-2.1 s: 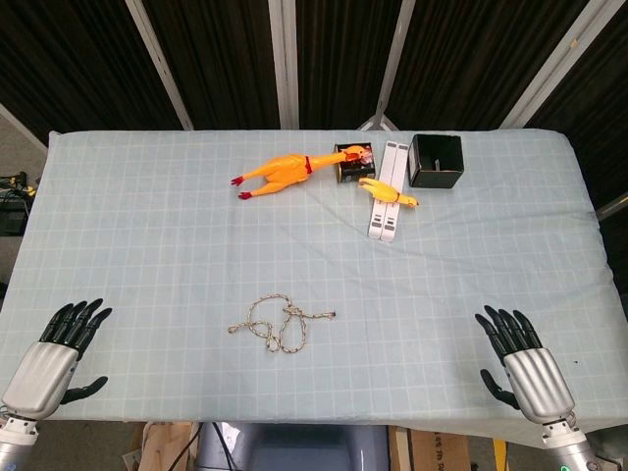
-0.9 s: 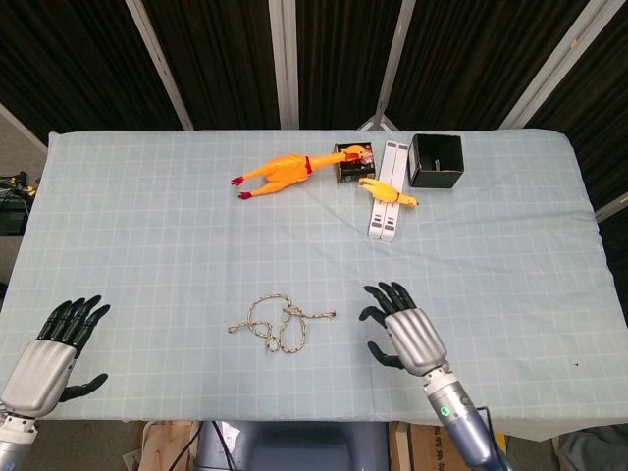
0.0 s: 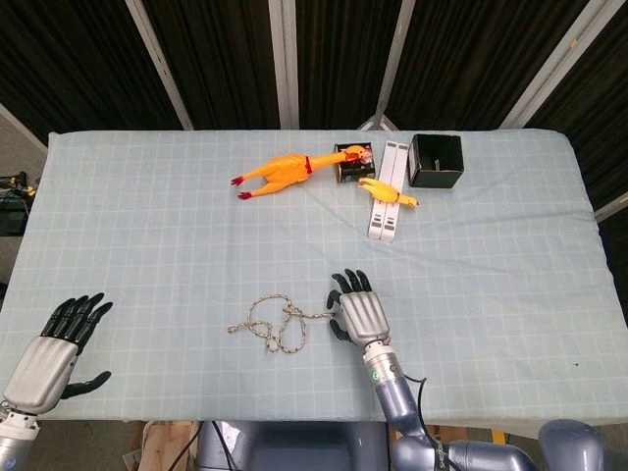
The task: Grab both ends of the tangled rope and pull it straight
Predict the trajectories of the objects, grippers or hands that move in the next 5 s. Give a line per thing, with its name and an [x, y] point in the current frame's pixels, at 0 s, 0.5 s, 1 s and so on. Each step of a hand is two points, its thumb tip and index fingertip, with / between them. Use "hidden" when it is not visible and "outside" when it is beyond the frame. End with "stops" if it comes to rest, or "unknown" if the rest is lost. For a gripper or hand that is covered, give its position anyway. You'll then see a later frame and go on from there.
left robot hand: [110, 373]/[113, 303] [113, 373]/[116, 303] [112, 373]/[114, 302] [110, 373]/[112, 302] [110, 373]/[112, 302] [110, 373]/[112, 302] [110, 373]/[112, 302] [120, 375]/[126, 306] [154, 361]/[164, 314] [192, 344]/[199, 316] [221, 334]/[224, 316]
right robot hand: [331, 321]/[329, 308] [325, 320]/[324, 310] [320, 323]/[319, 314] [317, 323]/[316, 316] [317, 322]/[316, 316] [317, 322]/[317, 317] [319, 321]/[319, 316] [325, 321]/[325, 316] [330, 324]/[330, 319] stops

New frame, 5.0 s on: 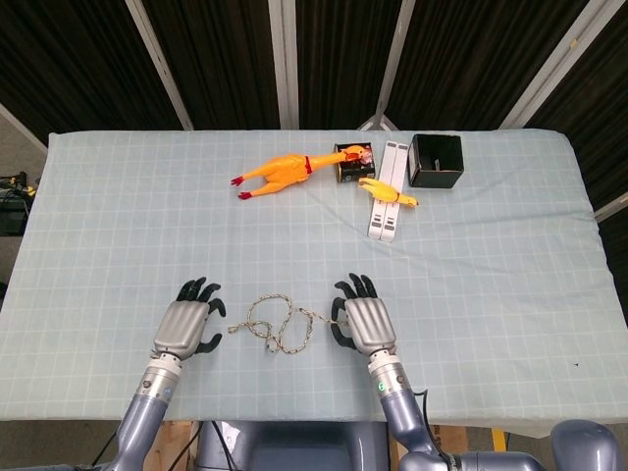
braided beige rope: [285, 323] [286, 323] [286, 323] [286, 323] [286, 323] [285, 324] [284, 324] [281, 323] [278, 317] [275, 304] [276, 292]
left robot hand: [221, 335]/[224, 316] [231, 332]/[232, 318] [235, 330]/[237, 322] [238, 329]/[240, 324] [238, 328]/[240, 324] [235, 325]/[237, 321] [230, 319]/[232, 315] [222, 312]/[225, 308] [200, 296]/[203, 293] [158, 283]/[162, 278] [118, 277]/[123, 272]
right robot hand: [334, 325]/[334, 320] [337, 324]/[337, 319] [339, 323]/[339, 318] [339, 324]/[339, 319] [338, 326]/[338, 321] [338, 327]/[338, 322] [341, 329]/[341, 324] [342, 331]/[342, 326] [360, 319]/[361, 314] [397, 304]/[398, 299] [434, 294]/[435, 289]

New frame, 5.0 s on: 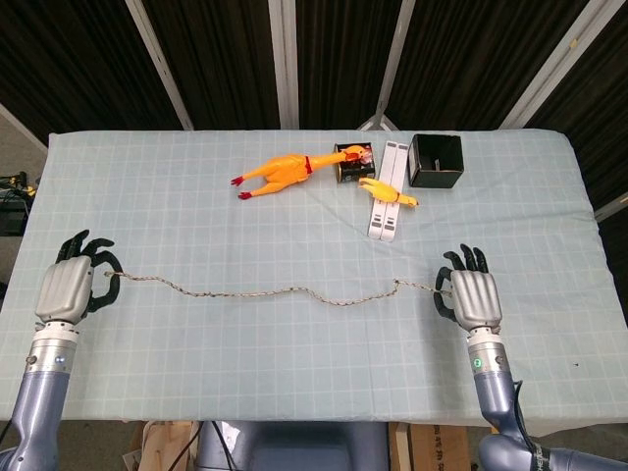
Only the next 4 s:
braided beige rope: [276, 291] [275, 296] [276, 301] [275, 299] [276, 302] [277, 307] [278, 312] [276, 321] [276, 324]
left robot hand: [116, 277]/[121, 272] [96, 284]/[100, 279] [86, 290]/[91, 285] [81, 292]/[86, 287] [81, 297]/[86, 292] [84, 304]/[89, 299] [88, 311]/[91, 306] [93, 318]/[94, 310] [97, 326]/[91, 291]
right robot hand: [437, 293]/[438, 288] [455, 302]/[456, 297] [464, 304]/[465, 299] [469, 305]/[470, 300] [471, 307]/[473, 302] [471, 311]/[473, 306] [471, 315]/[473, 310] [467, 317]/[468, 305] [469, 317]/[474, 271]

